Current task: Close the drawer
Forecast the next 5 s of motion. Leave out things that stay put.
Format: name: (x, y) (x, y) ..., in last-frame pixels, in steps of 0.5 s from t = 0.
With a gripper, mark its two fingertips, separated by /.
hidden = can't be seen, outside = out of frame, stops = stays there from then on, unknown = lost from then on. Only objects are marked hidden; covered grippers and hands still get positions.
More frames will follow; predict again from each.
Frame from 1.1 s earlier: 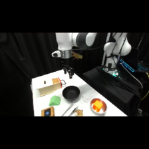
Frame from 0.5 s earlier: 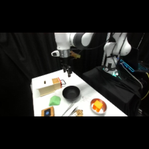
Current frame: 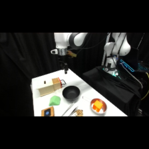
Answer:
wooden drawer with red front and black handle: (54, 85) (54, 85) (54, 85) (54, 85) (54, 85) (54, 85) (53, 85) (52, 85) (48, 87) (46, 88) (46, 87)
gripper: (63, 69)/(66, 73) (63, 72)/(65, 76) (63, 74)/(65, 78) (62, 76)/(64, 80) (62, 78)/(64, 83) (63, 81)/(64, 86) (62, 83)/(64, 88) (60, 84)/(62, 88) (57, 85)/(59, 90) (54, 86)/(56, 92) (54, 85)/(56, 90)

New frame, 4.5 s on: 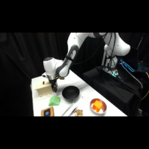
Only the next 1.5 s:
gripper: (54, 86)/(56, 92) (54, 85)/(56, 90) (55, 77)/(57, 82) (57, 69)/(59, 73)

